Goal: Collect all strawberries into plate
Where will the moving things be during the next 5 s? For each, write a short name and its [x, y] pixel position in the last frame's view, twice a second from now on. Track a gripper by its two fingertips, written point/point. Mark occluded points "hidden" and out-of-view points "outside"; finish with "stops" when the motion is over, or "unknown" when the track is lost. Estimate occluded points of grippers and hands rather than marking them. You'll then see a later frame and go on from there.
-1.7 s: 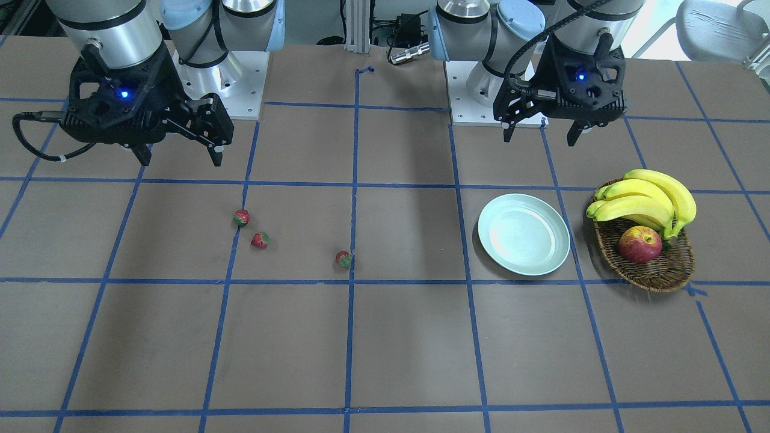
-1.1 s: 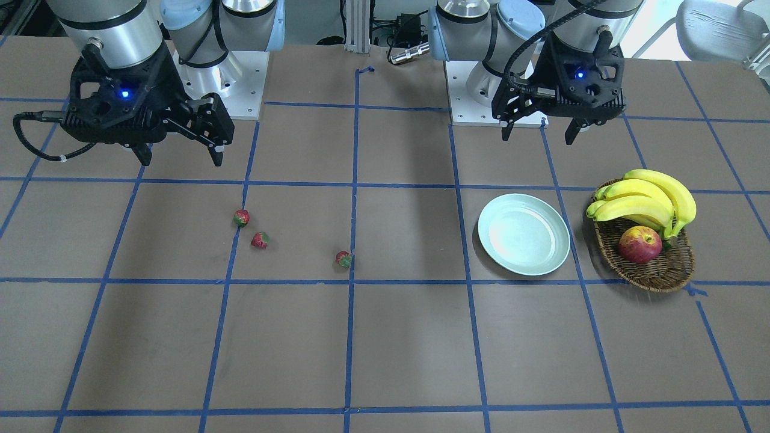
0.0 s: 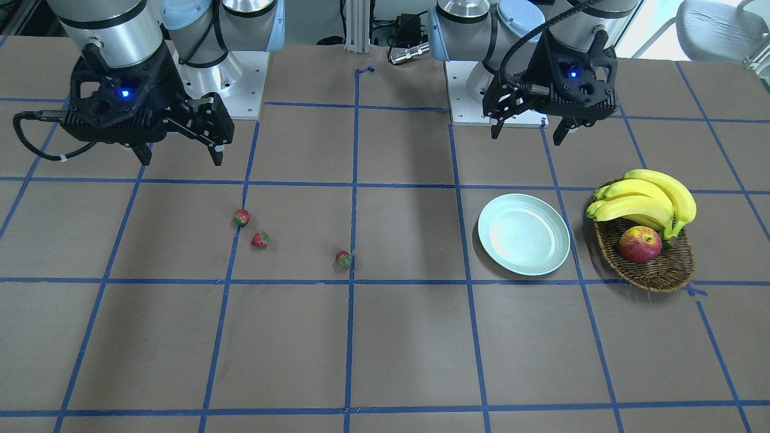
red strawberry: [343, 259] [343, 259] [343, 259] [343, 259] [343, 259] [343, 259] hidden hidden hidden hidden [365, 256]
robot's right gripper: [218, 158]/[152, 157] [218, 157]/[151, 157] [218, 158]/[150, 157] [219, 160]/[151, 159] [220, 166]/[152, 166] [231, 184]/[167, 180] [313, 236]/[261, 227] [351, 251]/[308, 240] [357, 244]/[320, 236] [352, 242]/[329, 237] [358, 238]/[343, 235]

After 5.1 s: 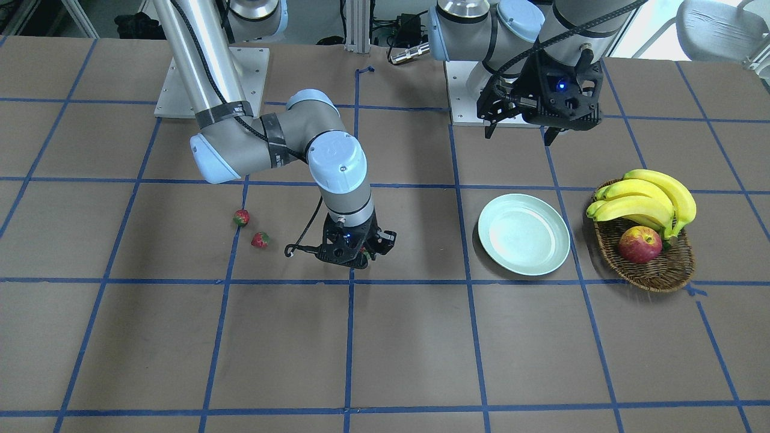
red strawberry: [365, 256] [384, 250] [404, 244] [424, 238] stops
red strawberry: [260, 241] [260, 241] [260, 241] [260, 241] [260, 241] hidden hidden hidden [269, 241] [299, 240] [354, 239]
robot's right gripper: [366, 235]/[351, 232] [409, 221]/[395, 218] [416, 219]/[398, 215] [411, 217]/[371, 212] [352, 223]/[308, 220] [302, 217]/[262, 222] [281, 216]/[243, 218] [282, 219]/[247, 215] [272, 220]/[256, 218] [283, 223]/[269, 220] [359, 213]/[345, 210]

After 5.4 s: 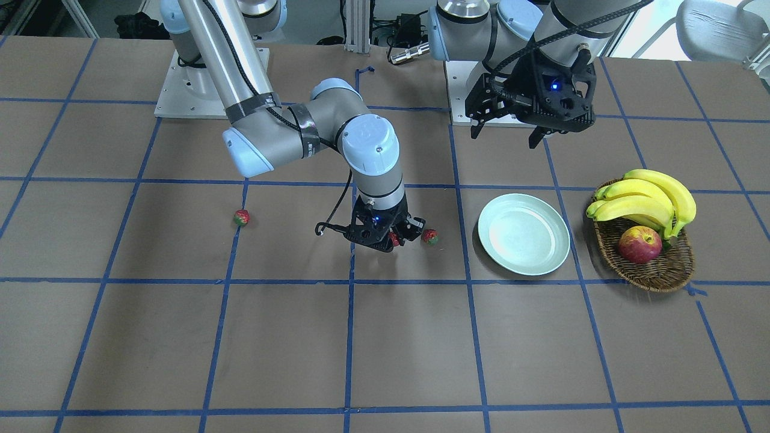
red strawberry: [242, 218] [242, 218] [242, 218] [242, 218] [242, 218] [243, 219] [244, 220] [272, 222] [317, 227] [347, 234] [373, 241]
robot's left gripper: [519, 134]/[469, 126] [519, 133]/[469, 125] [520, 134]/[471, 126] [520, 134]/[470, 127] [526, 135]/[476, 129] [541, 131]/[490, 128] [543, 128]/[491, 125] [543, 144]/[492, 144] stops
robot's right gripper: [392, 221]/[379, 217] [399, 224]/[380, 219] [384, 224]/[352, 218] [304, 213]/[271, 209] [260, 197]/[230, 193] [248, 198]/[219, 194] [249, 200]/[226, 197] [256, 204]/[243, 202] [336, 215]/[323, 211] [371, 224]/[358, 219] [379, 218]/[342, 209]

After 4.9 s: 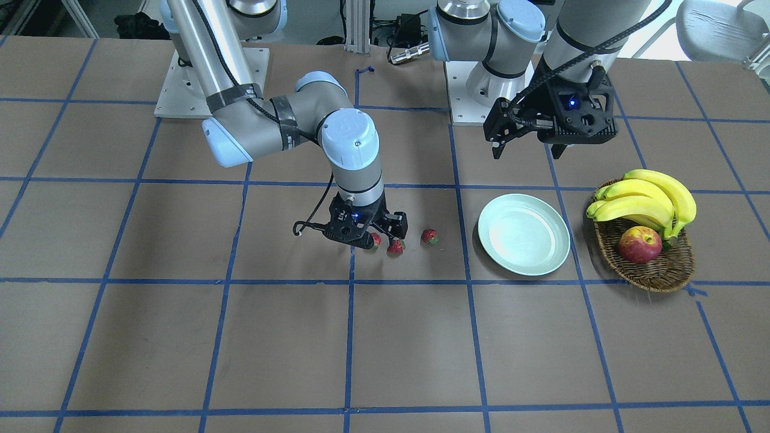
robot's left gripper: [541, 145]/[490, 145] [544, 142]/[493, 142] [533, 157]/[485, 160] [488, 177]/[448, 185] [455, 190]/[420, 205] [440, 197]/[407, 212] [436, 199]/[405, 213] [430, 205]/[407, 215] [431, 220]/[419, 224] [472, 214]/[458, 218] [497, 208]/[483, 211]
robot's right gripper: [380, 221]/[345, 211] [342, 200]/[295, 192] [315, 164]/[254, 160] [237, 135]/[169, 131] [229, 115]/[164, 112] [222, 126]/[155, 126] [216, 154]/[145, 160] [214, 150]/[143, 155] [218, 138]/[149, 139] stops

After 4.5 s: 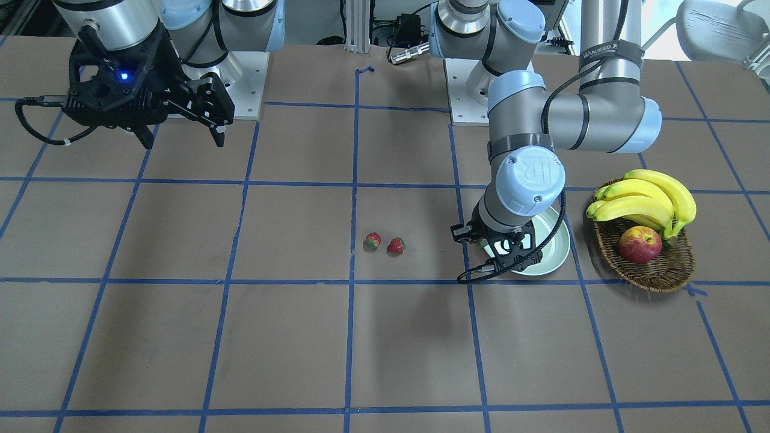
robot's left gripper: [473, 213]/[460, 217] [497, 208]/[484, 212] [518, 207]/[499, 211] [535, 206]/[495, 215] [516, 208]/[475, 217] [480, 205]/[440, 218] [450, 202]/[414, 219] [425, 208]/[394, 229] [414, 208]/[385, 230] [408, 207]/[380, 230] [402, 206]/[377, 226]

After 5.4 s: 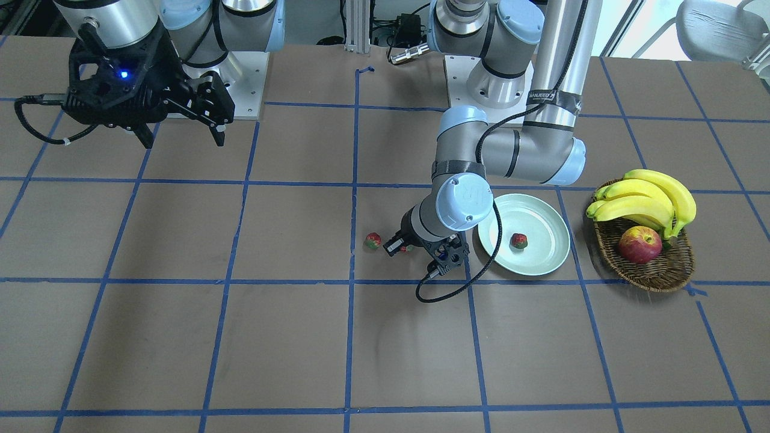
red strawberry: [403, 247] [429, 248] [469, 239] [503, 233] [530, 232] [545, 232] [549, 235] stops
robot's left gripper: [396, 212]/[384, 222] [415, 217]/[406, 224] [459, 210]/[449, 217] [507, 195]/[495, 200] [527, 197]/[515, 200] [530, 202]/[518, 205] [536, 199]/[510, 206] [505, 198]/[467, 210] [444, 209]/[407, 222] [421, 207]/[383, 217] [404, 211]/[367, 220]

